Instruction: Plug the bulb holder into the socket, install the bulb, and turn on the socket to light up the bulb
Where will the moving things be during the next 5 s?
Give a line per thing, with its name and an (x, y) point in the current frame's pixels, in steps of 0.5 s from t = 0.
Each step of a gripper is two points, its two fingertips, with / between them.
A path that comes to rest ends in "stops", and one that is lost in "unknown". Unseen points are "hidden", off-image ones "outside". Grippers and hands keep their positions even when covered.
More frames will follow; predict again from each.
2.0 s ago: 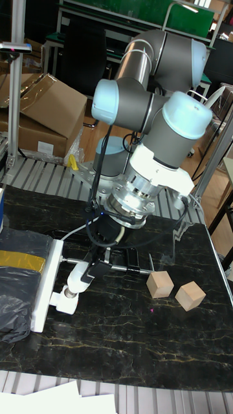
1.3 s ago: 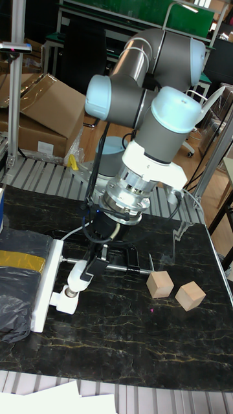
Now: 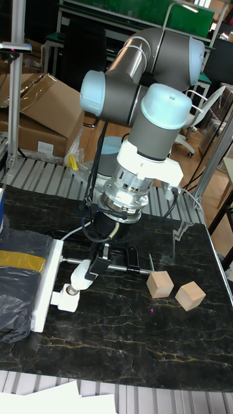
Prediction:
white light bulb: (81, 276) (83, 279) (80, 279) (78, 279) (77, 279) (78, 278) (81, 276) (83, 274) (84, 273) stops
black two-finger gripper: (88, 279)/(88, 264) (92, 282)/(91, 266) (89, 282)/(88, 266) (88, 282)/(86, 266) (86, 282)/(84, 266) (87, 280)/(86, 264) (88, 278)/(87, 262) (90, 275)/(89, 260) (92, 275)/(91, 259) stops

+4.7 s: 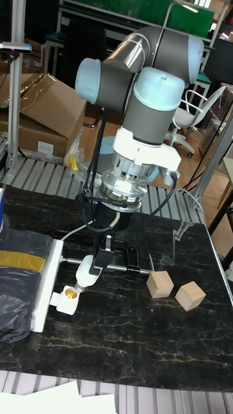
white light bulb: (87, 273) (84, 274) (81, 276) (80, 277) (78, 278) (77, 278) (76, 279) (76, 280) stops
black two-finger gripper: (93, 274)/(92, 259) (91, 276)/(90, 261) (88, 278)/(88, 262) (86, 279)/(86, 263) (84, 280)/(84, 264) (82, 281)/(83, 265) (81, 281)/(82, 266) (81, 283)/(82, 267) (81, 284)/(82, 268) stops

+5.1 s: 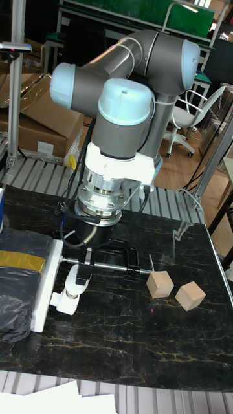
black two-finger gripper: (80, 285)/(82, 268) (79, 285)/(82, 268) (79, 285)/(83, 269) (78, 285)/(83, 269) (76, 285)/(83, 269) (75, 285)/(83, 270) (76, 284)/(85, 270) (77, 284)/(87, 270) (77, 284)/(88, 270) (76, 284)/(88, 270) (75, 284)/(88, 270)

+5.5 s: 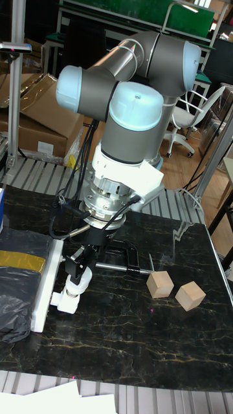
black two-finger gripper: (74, 283)/(88, 271) (73, 283)/(88, 271) (72, 283)/(89, 272) (71, 282)/(89, 272) (70, 281)/(90, 273) (70, 280)/(90, 273) (70, 280)/(90, 273) (71, 280)/(92, 273) (74, 280)/(96, 272) (74, 279)/(96, 271) (72, 278)/(94, 269)

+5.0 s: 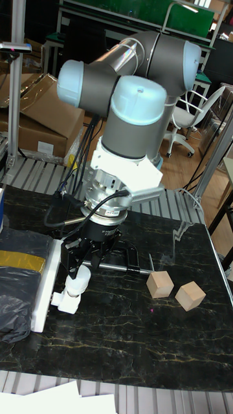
black two-finger gripper: (72, 278)/(94, 269) (90, 278)/(110, 266) (108, 277)/(125, 264) (123, 276)/(138, 262) (120, 280)/(133, 264) (117, 284)/(128, 267) (113, 294)/(122, 276) (108, 304)/(116, 286) (103, 315)/(110, 297) (96, 314)/(101, 299) (88, 309)/(91, 299)

